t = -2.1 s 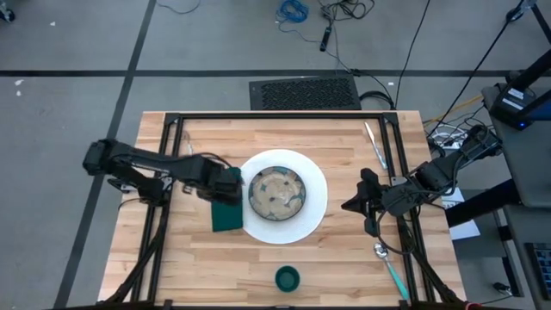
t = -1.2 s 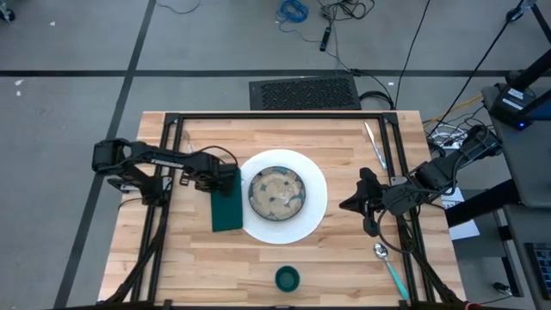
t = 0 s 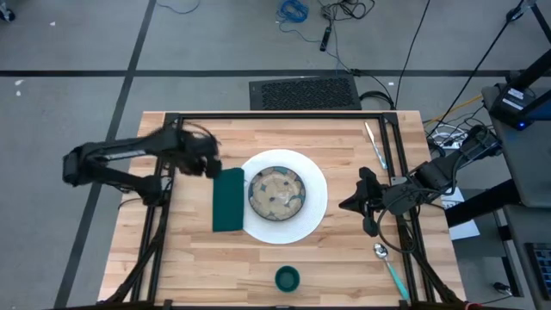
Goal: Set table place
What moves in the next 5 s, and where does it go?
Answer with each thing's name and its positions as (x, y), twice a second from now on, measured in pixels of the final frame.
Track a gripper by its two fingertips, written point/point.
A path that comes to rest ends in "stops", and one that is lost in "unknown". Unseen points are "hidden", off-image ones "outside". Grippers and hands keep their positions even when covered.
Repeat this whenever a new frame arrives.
fork with light blue handle: hidden (190, 148) (190, 148) (191, 148) (191, 148) hidden hidden hidden hidden hidden (288, 125)
robot's left gripper: (199, 174)/(199, 174) (192, 153)/(194, 153) (188, 143)/(196, 143) (187, 159)/(194, 158) (190, 157)/(197, 156) (191, 157)/(191, 157) (207, 137)/(207, 137) (231, 137)/(232, 137) (267, 134)/(267, 135) (274, 132)/(274, 132) (274, 132)/(274, 132)
robot's right gripper: (339, 205)/(339, 205) (334, 201)/(334, 201) (332, 206)/(332, 206) (331, 199)/(331, 199) (329, 195)/(329, 195) (329, 195)/(329, 195) (325, 183)/(325, 183) (317, 165)/(317, 165) (308, 124)/(308, 124) (301, 121)/(302, 120) (304, 113)/(308, 113)

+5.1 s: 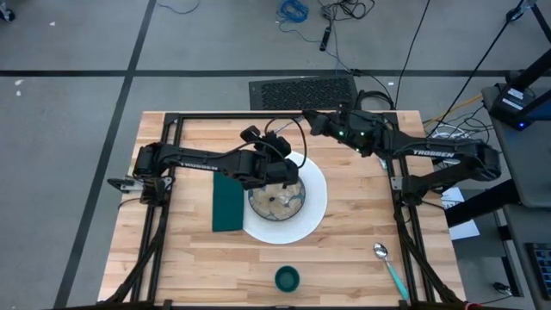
fork with light blue handle: (288, 125) (288, 128) (289, 131) (290, 134) (280, 161) (253, 182) (237, 189) (235, 192) (233, 196) (231, 199) (231, 201)
robot's left gripper: (274, 132)/(274, 132) (274, 133)/(274, 133) (276, 139)/(280, 144) (264, 137)/(271, 149) (227, 143)/(235, 155) (200, 153)/(208, 163) (197, 153)/(205, 164) (197, 148)/(205, 159) stops
robot's right gripper: (303, 111)/(308, 112) (298, 115)/(302, 115) (300, 116)/(300, 116) (301, 113)/(301, 113) (284, 140)/(284, 140) (248, 161)/(248, 161) (229, 174)/(229, 174) (231, 175)/(231, 175) (230, 179)/(230, 179) stops

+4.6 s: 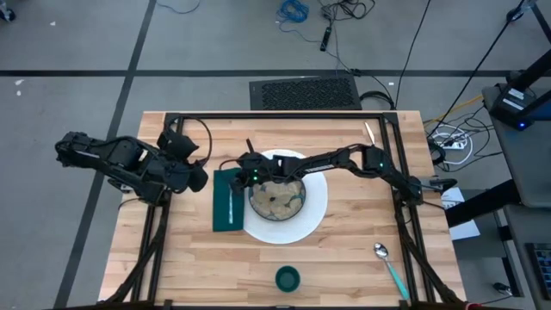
spoon with teal handle: (391, 270) (391, 270) (391, 270) (391, 270) (391, 270) (391, 270) (391, 270) (391, 270) (391, 268) (390, 266) (379, 256)
robot's left gripper: (200, 148)/(208, 158) (200, 148)/(208, 158) (200, 148)/(208, 158) (202, 149)/(211, 160) (203, 149)/(211, 160) (212, 151)/(220, 162) (231, 155)/(237, 168) (255, 183)/(257, 196) (258, 200)/(260, 213) (258, 202)/(260, 214) (255, 206)/(257, 219)
robot's right gripper: (229, 180)/(229, 180) (229, 182)/(230, 181) (229, 179)/(231, 176) (230, 162)/(233, 159) (273, 152)/(273, 151) (328, 185)/(328, 185) (369, 248)/(369, 248) (383, 273)/(387, 271) (384, 265)/(391, 261) (384, 258)/(387, 256) (373, 251)/(373, 251)

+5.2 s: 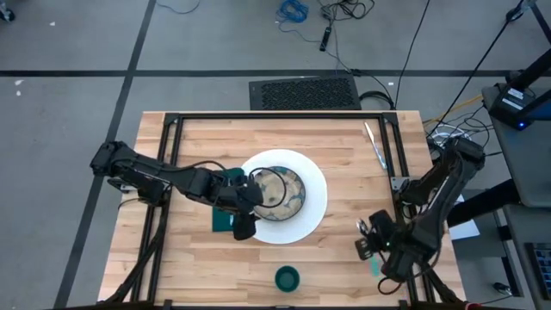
spoon with teal handle: (368, 247) (343, 200) (318, 198) (287, 199) (283, 198) (280, 187) (285, 180) (290, 173) (295, 165) stops
robot's left gripper: (258, 204)/(260, 217) (280, 182)/(282, 194) (289, 187)/(280, 201) (289, 202)/(277, 216) (289, 201)/(277, 215) (283, 211)/(282, 213) (293, 196)/(292, 198) (300, 170)/(300, 172) (299, 181)/(299, 183) (299, 182)/(299, 185) (298, 176)/(298, 178)
robot's right gripper: (365, 238)/(365, 238) (343, 188)/(343, 188) (320, 192)/(320, 192) (287, 195)/(287, 195) (283, 194)/(283, 194) (280, 184)/(279, 180) (308, 170)/(306, 154) (298, 174)/(304, 159) (291, 174)/(296, 160) (292, 174)/(294, 165) (295, 169)/(298, 160)

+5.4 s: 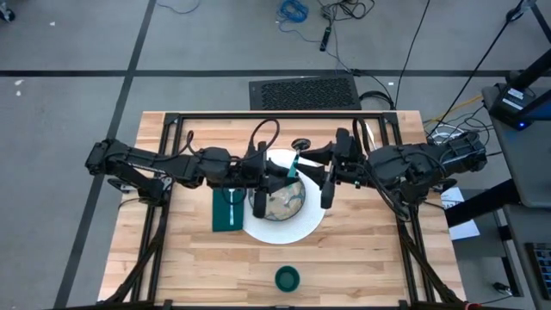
spoon with teal handle: (296, 160) (296, 163) (295, 164) (307, 161) (329, 172) (322, 197) (322, 193) stops
robot's left gripper: (298, 175)/(298, 177) (298, 181)/(297, 184) (298, 180)/(297, 184) (288, 173)/(286, 187) (269, 178)/(269, 190) (267, 179)/(266, 193) (264, 178)/(265, 191) (264, 175)/(265, 188) (264, 175)/(265, 188) (263, 176)/(264, 189) (262, 172)/(264, 184)
robot's right gripper: (295, 163)/(299, 154) (290, 176)/(292, 169) (290, 173)/(291, 172) (299, 169)/(299, 168) (331, 176)/(331, 176) (319, 205)/(319, 204) (321, 197)/(322, 197) (319, 195)/(319, 195) (319, 194)/(321, 195) (326, 189)/(328, 189) (366, 158)/(366, 158)

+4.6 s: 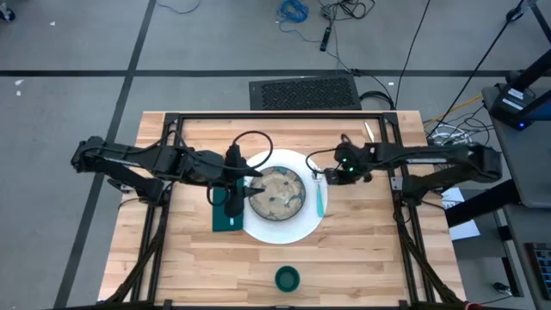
knife with light blue handle: (375, 146) (375, 146) (375, 146) (375, 146) (370, 147) (365, 149) (364, 149) (364, 149) (354, 144) (323, 122) (314, 109)
robot's left gripper: (263, 176)/(264, 189) (262, 172)/(264, 184) (246, 166)/(247, 179) (246, 148)/(250, 160) (246, 147)/(250, 159) (245, 146)/(249, 158) (245, 146)/(249, 158) (242, 148)/(246, 161) (243, 149)/(247, 161) (241, 132)/(248, 143) (276, 145)/(272, 159)
robot's right gripper: (332, 184)/(334, 184) (371, 155)/(371, 155) (380, 149)/(380, 149) (380, 143)/(380, 143) (379, 155)/(379, 155) (361, 148)/(361, 148) (363, 144)/(368, 146) (360, 151)/(365, 152) (358, 153)/(359, 153) (316, 128)/(316, 128) (315, 123)/(315, 123)

